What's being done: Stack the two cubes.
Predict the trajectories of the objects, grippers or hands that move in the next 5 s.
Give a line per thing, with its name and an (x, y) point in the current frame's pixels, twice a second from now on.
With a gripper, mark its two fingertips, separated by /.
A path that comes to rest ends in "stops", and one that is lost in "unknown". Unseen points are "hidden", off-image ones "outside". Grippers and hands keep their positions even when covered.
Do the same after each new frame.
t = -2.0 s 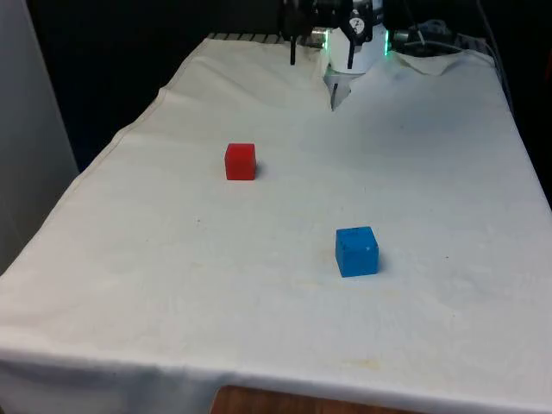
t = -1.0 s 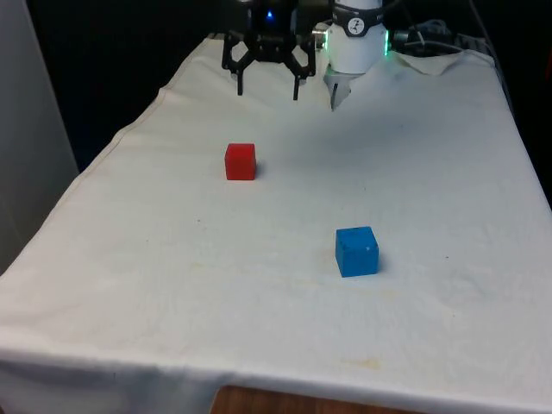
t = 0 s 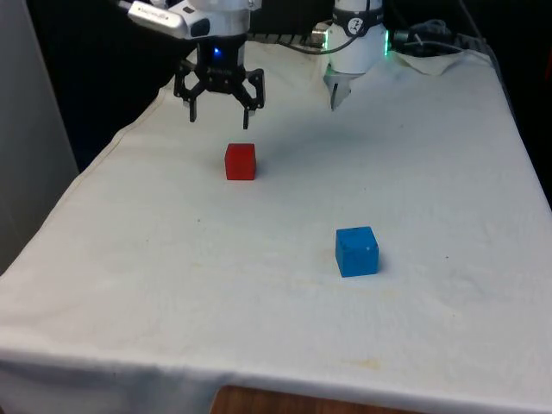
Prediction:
red cube: (241, 161) (241, 161) (241, 161) (241, 161) (241, 161) (241, 161) (241, 161) (241, 159) (239, 142) (243, 135) (253, 129)
black gripper: (192, 121)/(245, 128) (199, 128)/(251, 133) (205, 135)/(257, 139) (209, 143)/(261, 146) (213, 152)/(264, 154) (216, 161)/(267, 161) (223, 175)/(262, 174) (226, 173)/(258, 172) (224, 158)/(257, 156) (227, 152)/(263, 149) (235, 148)/(274, 144)

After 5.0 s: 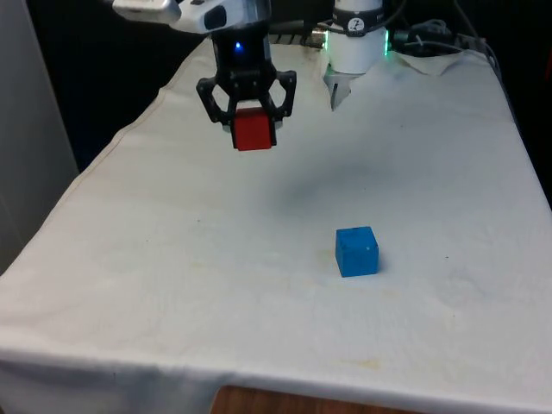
red cube: (253, 129) (267, 124) (285, 114) (312, 111) (334, 114) (350, 127) (367, 145) (373, 176) (375, 204) (371, 221) (364, 225)
black gripper: (235, 148)/(274, 144) (250, 143)/(290, 139) (268, 136)/(309, 130) (292, 134)/(336, 127) (311, 138)/(358, 133) (326, 151)/(374, 146) (342, 168)/(390, 165) (350, 198)/(397, 195) (354, 224)/(398, 220) (350, 241)/(393, 236) (343, 245)/(386, 239)

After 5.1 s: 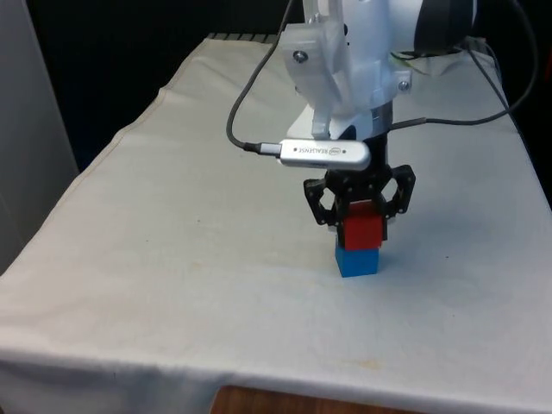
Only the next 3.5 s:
black gripper: (342, 246)/(385, 239) (327, 236)/(396, 226) (324, 218)/(396, 209) (319, 192)/(392, 183) (320, 163)/(392, 153) (320, 134)/(391, 123) (321, 108)/(391, 97) (323, 91)/(391, 79)

